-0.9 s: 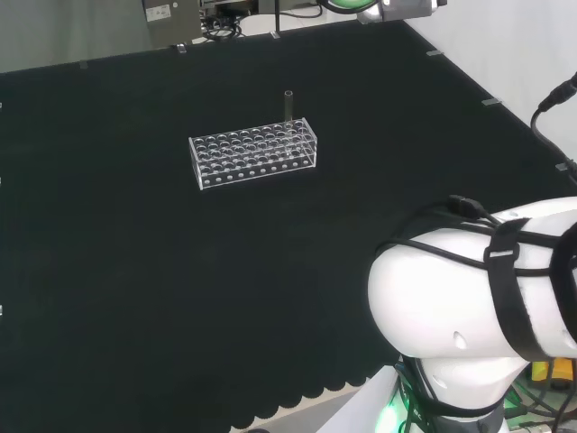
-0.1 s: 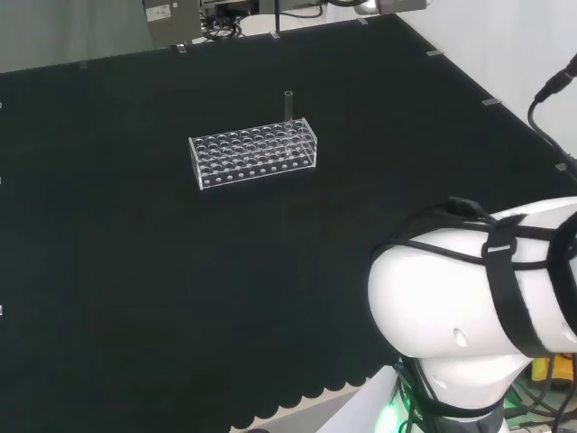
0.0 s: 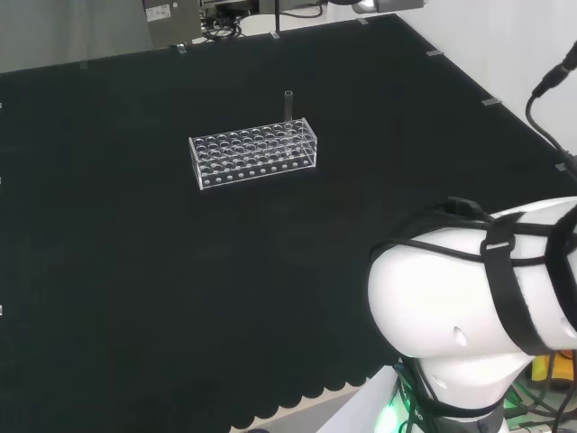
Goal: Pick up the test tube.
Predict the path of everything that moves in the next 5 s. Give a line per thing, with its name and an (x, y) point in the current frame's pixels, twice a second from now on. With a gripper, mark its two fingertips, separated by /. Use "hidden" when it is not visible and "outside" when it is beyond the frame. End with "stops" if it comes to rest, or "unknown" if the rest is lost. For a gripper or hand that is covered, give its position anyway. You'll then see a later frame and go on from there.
robot gripper: outside outside (263, 16)/(258, 7) (271, 52)/(266, 40) (283, 80)/(278, 68) (288, 95)/(283, 83) (286, 108)/(282, 95) (284, 117)/(281, 105) (283, 121)/(280, 110) (279, 122)/(276, 111) (280, 126)/(277, 118)

